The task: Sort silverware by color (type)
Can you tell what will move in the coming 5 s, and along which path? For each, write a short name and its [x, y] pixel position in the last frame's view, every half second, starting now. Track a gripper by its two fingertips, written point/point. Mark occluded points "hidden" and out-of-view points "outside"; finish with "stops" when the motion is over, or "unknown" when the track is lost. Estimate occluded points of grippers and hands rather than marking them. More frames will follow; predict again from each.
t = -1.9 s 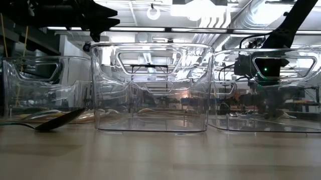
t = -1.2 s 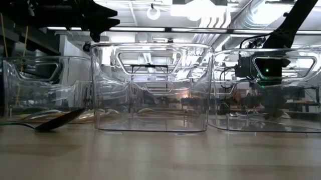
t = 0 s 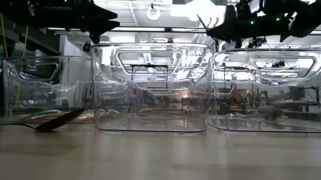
slender gold utensil: [210, 34] [207, 29] [207, 29] [207, 31] [208, 33] [205, 39] [190, 65] [179, 86] [173, 98] [170, 107] [168, 112]
robot's right gripper: [207, 33]/[207, 33] [205, 29]/[205, 29] [205, 30]/[205, 30] [205, 31]/[205, 31] [205, 30]/[205, 30] [202, 37]/[202, 37] [173, 63]/[173, 63] [170, 89]/[170, 89] [179, 95]/[179, 95] [182, 99]/[182, 99] [181, 99]/[182, 98]

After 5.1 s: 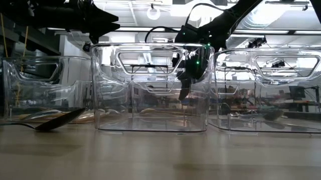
robot's left gripper: [120, 26]/[118, 20] [120, 26]/[118, 20] [119, 28]/[118, 22] [120, 24]/[118, 19] [120, 21]/[118, 16] [120, 22]/[118, 17] [120, 22]/[118, 17] [120, 23]/[118, 17] outside outside outside
robot's right gripper: [181, 99]/[182, 98] [178, 96]/[178, 96] [178, 65]/[179, 65] [193, 32]/[193, 33] [193, 32]/[193, 33] [193, 34]/[193, 35] [193, 34]/[193, 35] [193, 34]/[193, 35] [193, 34]/[193, 35] [193, 37]/[193, 38] [193, 40]/[193, 41]

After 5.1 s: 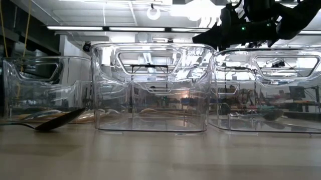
gold spoon: hidden hidden hidden hidden hidden hidden hidden hidden hidden [136, 14] [140, 35]
robot's left gripper: outside outside outside outside outside outside outside outside outside outside [145, 23]/[145, 23]

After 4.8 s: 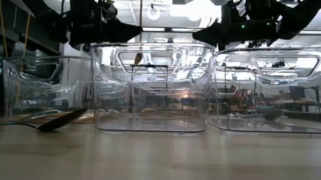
gold spoon: [140, 35] [138, 34] [136, 32] [136, 32] [136, 31] [136, 31] [136, 30] [141, 34] [158, 58] [159, 90] [153, 102]
robot's left gripper: [142, 29]/[142, 29] [141, 26]/[141, 26] [136, 28]/[136, 27] [136, 28]/[136, 27] [136, 27]/[136, 27] [137, 24]/[137, 24] [137, 24]/[137, 24] [139, 28]/[139, 28] [161, 55]/[161, 55] [167, 79]/[167, 79] [159, 87]/[159, 87]
robot's right gripper: [193, 36]/[193, 37] [190, 37]/[191, 38] [187, 30]/[187, 31] [187, 33]/[187, 34] [187, 35]/[187, 36] [187, 35]/[187, 36] [186, 37]/[187, 38] [187, 38]/[187, 39] [187, 46]/[187, 47] [187, 51]/[187, 52] [187, 50]/[187, 51]

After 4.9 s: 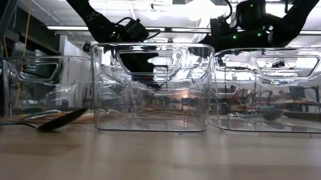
gold spoon: [153, 102] [154, 106] [154, 110] stops
robot's left gripper: [158, 88]/[158, 88] [160, 87]/[160, 87] [160, 87]/[160, 87] [160, 87]/[160, 87] [146, 35]/[146, 35] [105, 1]/[105, 1] [109, 9]/[109, 9] [109, 11]/[109, 11] stops
robot's right gripper: [187, 50]/[187, 51] [187, 50]/[187, 51] [187, 50]/[187, 51] [187, 50]/[187, 51] [187, 52]/[188, 53] [187, 43]/[188, 44] [191, 53]/[191, 54] [228, 90]/[230, 90] [246, 109]/[247, 109] [251, 104]/[253, 103] [259, 105]/[260, 105]

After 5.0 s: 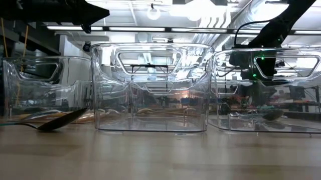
robot's right gripper: [259, 105]/[260, 105] [254, 107]/[260, 106] [256, 109]/[263, 108] [259, 113]/[266, 112] [262, 111]/[263, 111] [253, 96]/[253, 96] [254, 94]/[254, 94] [254, 108]/[258, 107] [254, 114]/[260, 112] [256, 116]/[260, 115] [257, 115]/[258, 115]

